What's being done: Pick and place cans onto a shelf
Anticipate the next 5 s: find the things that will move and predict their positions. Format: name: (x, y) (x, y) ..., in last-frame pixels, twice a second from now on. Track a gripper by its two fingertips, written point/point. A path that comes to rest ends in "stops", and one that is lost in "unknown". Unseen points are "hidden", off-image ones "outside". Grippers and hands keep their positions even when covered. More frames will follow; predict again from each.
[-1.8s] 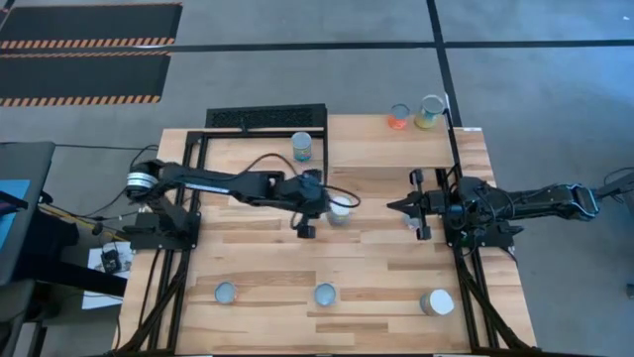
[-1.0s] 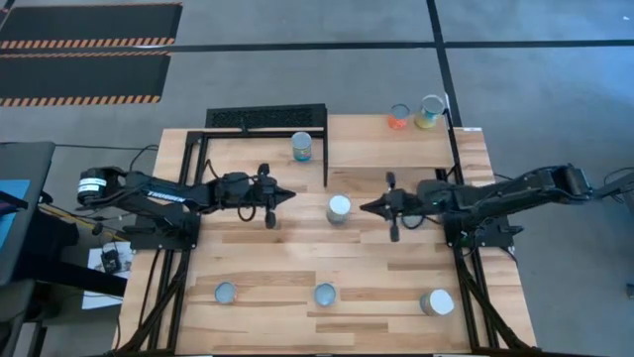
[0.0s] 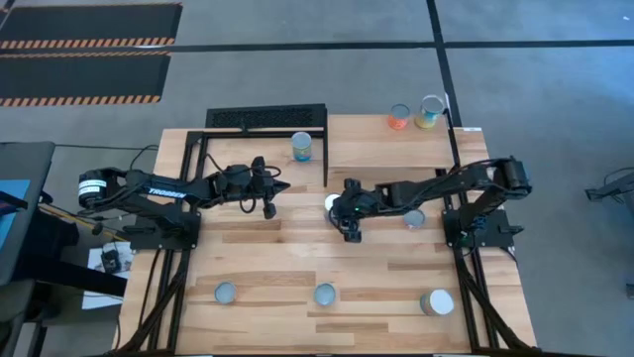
tall blue and yellow can: (337, 208) (338, 207) (339, 206) hidden hidden (372, 113) (370, 116) (372, 114) stops
robot's right gripper: (334, 220)/(334, 211) (333, 212)/(333, 212) (335, 204)/(335, 203) (346, 135)/(347, 134) (368, 106)/(368, 106) (365, 110)/(365, 110) (361, 111)/(363, 109) (363, 111)/(366, 108) (363, 104)/(366, 100) (347, 157)/(348, 157) (382, 218)/(383, 217)

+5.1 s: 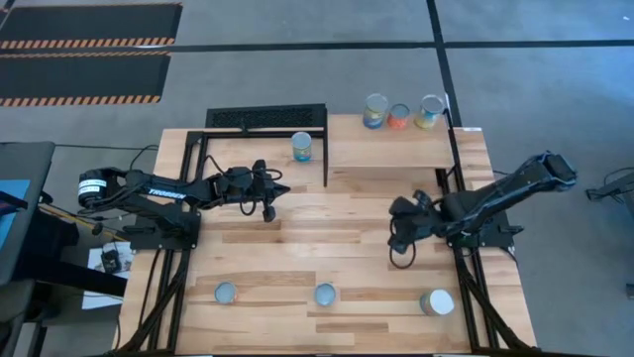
robot's right gripper: (390, 222)/(391, 220) (404, 224)/(412, 216) (405, 222)/(412, 217) (398, 222)/(398, 221) (358, 209)/(358, 208) (337, 150)/(337, 150) (343, 132)/(343, 132) (344, 128)/(344, 127) (342, 129)/(343, 125) (344, 126)/(345, 121) (335, 141)/(335, 141)

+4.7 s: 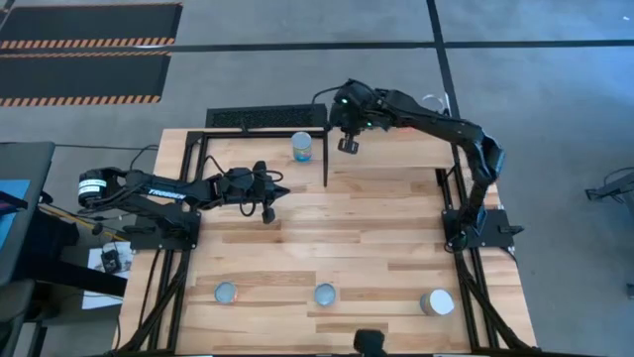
tall teal can: (302, 147) (302, 147) (302, 147) (302, 147) (302, 147) (300, 145) (313, 182) (325, 219) (340, 221) stops
robot's left gripper: (290, 192)/(290, 192) (291, 192)/(291, 192) (293, 185)/(293, 185) (295, 157)/(296, 160) (304, 144)/(307, 152) (303, 148)/(303, 148) (295, 181)/(295, 181) (323, 221)/(323, 221) (339, 226)/(339, 226) (334, 217)/(334, 220) (303, 207)/(303, 208)
robot's right gripper: (340, 125)/(341, 123) (335, 161)/(336, 160) (348, 190)/(348, 190) (350, 190)/(351, 189) (350, 190)/(351, 189) (350, 190)/(351, 189) (350, 191)/(350, 190) (357, 199)/(357, 198) (362, 205)/(362, 204) (360, 208)/(360, 205) (341, 223)/(341, 219)

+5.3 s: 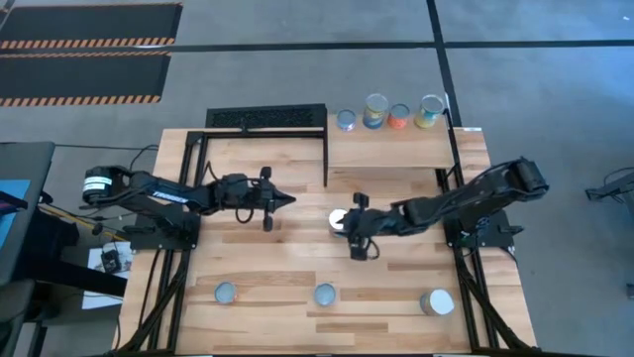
tall teal can: (340, 223) (338, 222) hidden hidden hidden hidden (374, 134) stops
robot's left gripper: (296, 200)/(296, 200) (294, 199)/(294, 199) (294, 199)/(294, 199) (295, 199)/(295, 199) (294, 199)/(294, 199) (294, 199)/(294, 199) (294, 199)/(294, 199) (294, 199)/(294, 199) (294, 198)/(294, 198) (298, 227)/(298, 227) (267, 252)/(267, 252)
robot's right gripper: (335, 233)/(335, 223) (334, 231)/(335, 225) (342, 215)/(342, 215) (366, 146)/(366, 146) (370, 135)/(370, 134) (368, 134)/(369, 131) (367, 132)/(369, 127) (351, 148)/(351, 148) (348, 198)/(348, 198) (356, 208)/(356, 208) (356, 208)/(356, 207)

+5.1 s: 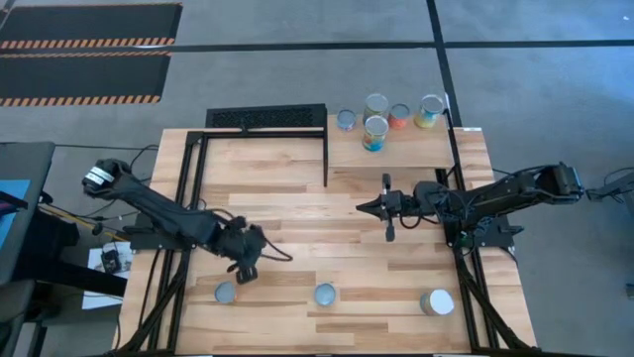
short orange can: (226, 294) hidden hidden hidden (314, 161) (337, 145) (349, 136) stops
robot's left gripper: (257, 256)/(257, 256) (232, 282)/(236, 287) (229, 289)/(235, 297) (245, 268)/(246, 268) (291, 194)/(291, 194) (343, 150)/(343, 151) (349, 145)/(349, 145) stops

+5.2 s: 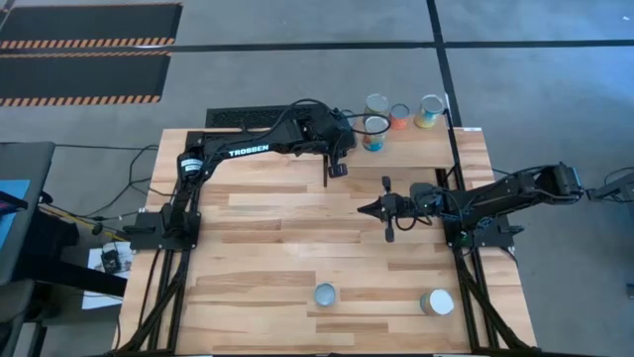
robot's left gripper: (347, 147)/(347, 148) (348, 147)/(348, 148) (348, 146)/(348, 150) (351, 151)/(351, 151) (350, 146)/(350, 146) (347, 144)/(347, 144) (344, 145)/(344, 145) (327, 176)/(327, 176) (300, 189)/(300, 189) (295, 195)/(295, 195) (295, 197)/(295, 197)
robot's right gripper: (357, 210)/(357, 210) (357, 210)/(357, 210) (357, 210)/(357, 210) (357, 210)/(357, 210) (357, 211)/(357, 210) (357, 210)/(357, 210) (356, 213)/(356, 213) (356, 212)/(356, 212) (351, 219)/(351, 218) (343, 243)/(343, 242) (335, 277)/(335, 276)

